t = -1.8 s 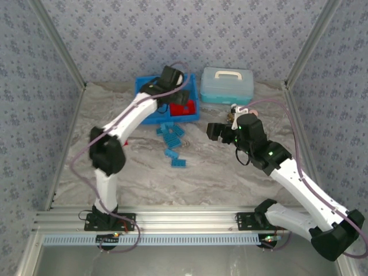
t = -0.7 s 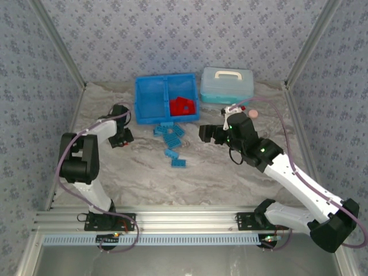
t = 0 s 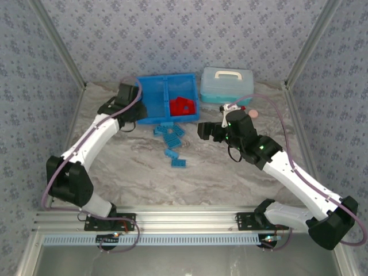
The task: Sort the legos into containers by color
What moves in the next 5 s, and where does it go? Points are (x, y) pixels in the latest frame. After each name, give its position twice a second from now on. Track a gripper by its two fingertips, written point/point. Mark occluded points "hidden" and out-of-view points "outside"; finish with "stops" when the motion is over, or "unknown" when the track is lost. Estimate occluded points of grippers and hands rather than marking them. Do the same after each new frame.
blue lego brick: (179, 163) (179, 163) (179, 163) (179, 163) (179, 163) hidden hidden hidden hidden (152, 109) (152, 109)
robot's left gripper: (138, 113)/(141, 112) (177, 92)/(181, 92) (178, 92)/(189, 92) (140, 102)/(162, 104) (118, 155)/(140, 159) (118, 154)/(140, 156) (106, 150)/(130, 149) (105, 150)/(128, 149) (106, 151)/(129, 150) (111, 151)/(134, 151) (117, 153)/(138, 154)
robot's right gripper: (201, 125)/(222, 124) (203, 126)/(224, 125) (206, 127)/(227, 126) (181, 162)/(193, 146) (176, 172)/(181, 157) (177, 168)/(178, 164) (154, 123)/(158, 120) (145, 107)/(149, 106) (145, 108)/(153, 107) (155, 116)/(164, 111) (170, 148)/(178, 140)

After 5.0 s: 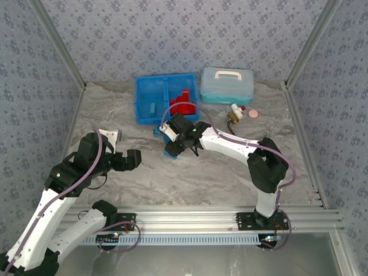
blue lego brick: (171, 154) (171, 154) (162, 140) (145, 101) hidden hidden (152, 109) (152, 109) (152, 109) (152, 109) hidden
robot's right gripper: (170, 149)/(178, 141) (171, 159)/(177, 153) (164, 147)/(167, 144) (143, 104)/(147, 103) (149, 111)/(154, 110) (147, 107)/(155, 105) (159, 131)/(170, 124) (165, 144)/(183, 136) (170, 147)/(181, 142) (163, 141)/(174, 136) (140, 108)/(152, 105)

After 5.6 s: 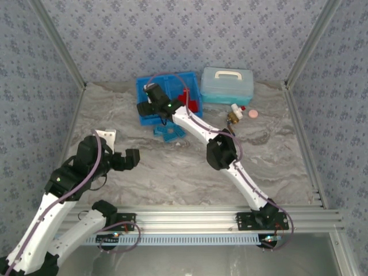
blue lego brick: (170, 137) (170, 137) (170, 137) (170, 137) hidden hidden hidden hidden hidden (156, 97) hidden
robot's left gripper: (115, 151)/(137, 152) (131, 145)/(152, 144) (165, 133)/(178, 137) (169, 132)/(179, 138) (170, 140)/(176, 144) (161, 114)/(167, 116) (148, 95)/(154, 95) (151, 98)/(160, 98) (171, 120)/(182, 118) (177, 127)/(188, 123) (174, 136)/(183, 132)
robot's right gripper: (142, 107)/(156, 103) (164, 103)/(181, 98) (196, 130)/(216, 126) (199, 128)/(219, 123) (199, 128)/(219, 124) (199, 127)/(219, 124) (200, 125)/(220, 122) (201, 125)/(221, 122) (204, 126)/(224, 123) (209, 130)/(230, 128) (212, 131)/(233, 128)

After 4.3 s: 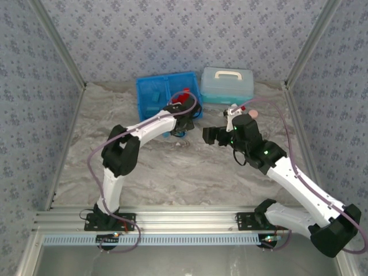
blue lego brick: (179, 131) hidden hidden hidden hidden hidden hidden (152, 112) hidden hidden (152, 112)
robot's left gripper: (175, 129)/(186, 125) (174, 134)/(185, 129) (177, 134)/(181, 133) (161, 101)/(167, 99) (151, 101)/(158, 98) (150, 101)/(161, 98) (158, 130)/(168, 126) (163, 134)/(170, 132) (165, 134)/(169, 133) (148, 106)/(152, 105) (149, 95)/(154, 94)

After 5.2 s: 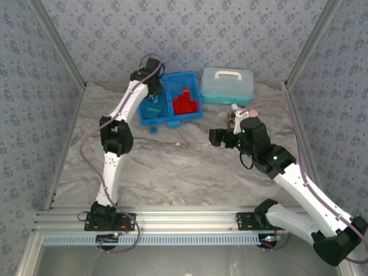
small blue lego brick: (154, 130) hidden hidden hidden hidden hidden hidden hidden hidden (162, 95) (162, 95)
robot's left gripper: (149, 93)/(155, 91) (155, 103)/(164, 101) (149, 135)/(161, 135) (146, 135)/(160, 135) (153, 132)/(158, 132) (155, 113)/(161, 113) (156, 93)/(162, 93) (151, 99)/(161, 97) (159, 115)/(179, 112) (166, 126)/(184, 123) (167, 126)/(181, 124)

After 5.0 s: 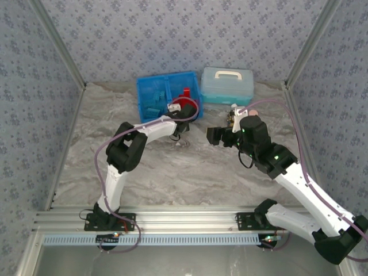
blue lego brick: hidden hidden (167, 138) (165, 143) (163, 148) hidden hidden hidden hidden (149, 95) (149, 95)
robot's left gripper: (167, 126)/(181, 124) (168, 126)/(178, 124) (165, 119)/(175, 117) (152, 119)/(172, 116) (161, 144)/(175, 148) (165, 147)/(169, 149) (148, 94)/(153, 93) (148, 92)/(157, 91) (143, 91)/(159, 89) (114, 141)/(135, 140) (102, 137)/(122, 135)
robot's right gripper: (210, 129)/(231, 126) (210, 130)/(231, 127) (210, 130)/(231, 127) (210, 130)/(231, 127) (209, 131)/(230, 128) (209, 131)/(230, 128) (207, 130)/(228, 128) (206, 131)/(227, 128) (218, 125)/(240, 125) (259, 144)/(279, 152) (248, 131)/(268, 134)

